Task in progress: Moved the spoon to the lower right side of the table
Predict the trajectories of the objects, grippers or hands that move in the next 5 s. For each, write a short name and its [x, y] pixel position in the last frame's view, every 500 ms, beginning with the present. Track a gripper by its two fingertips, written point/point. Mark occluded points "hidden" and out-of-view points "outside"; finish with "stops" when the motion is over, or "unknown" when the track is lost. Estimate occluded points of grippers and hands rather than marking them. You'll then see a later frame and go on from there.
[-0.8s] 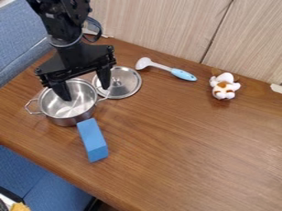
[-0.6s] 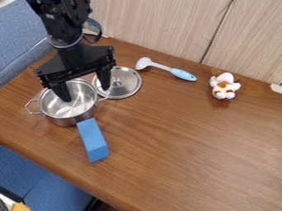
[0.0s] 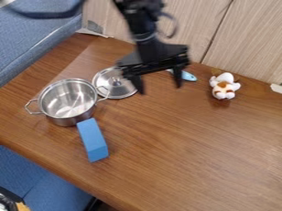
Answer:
white spoon with light blue handle: [166, 69] [166, 69] [166, 69] [166, 69] [166, 69] [167, 63] [168, 58] [169, 50] [172, 50] [176, 88] [169, 144]
black robot gripper: [142, 93]/[178, 87] [173, 74]/[205, 66] [178, 71]/[201, 59] [178, 78]/[197, 66] [174, 84]/[189, 74] [175, 77]/[188, 68] [175, 70]/[186, 63] [176, 62]/[186, 55] [178, 67]/[193, 59] [179, 110]/[199, 102] [166, 165]/[188, 162]

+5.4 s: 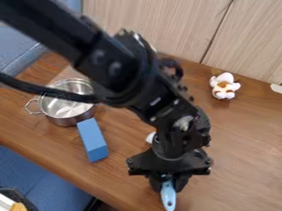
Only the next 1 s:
black robot gripper: [157, 191]/[178, 191] [156, 188]/[180, 189] [146, 168]/[188, 169]

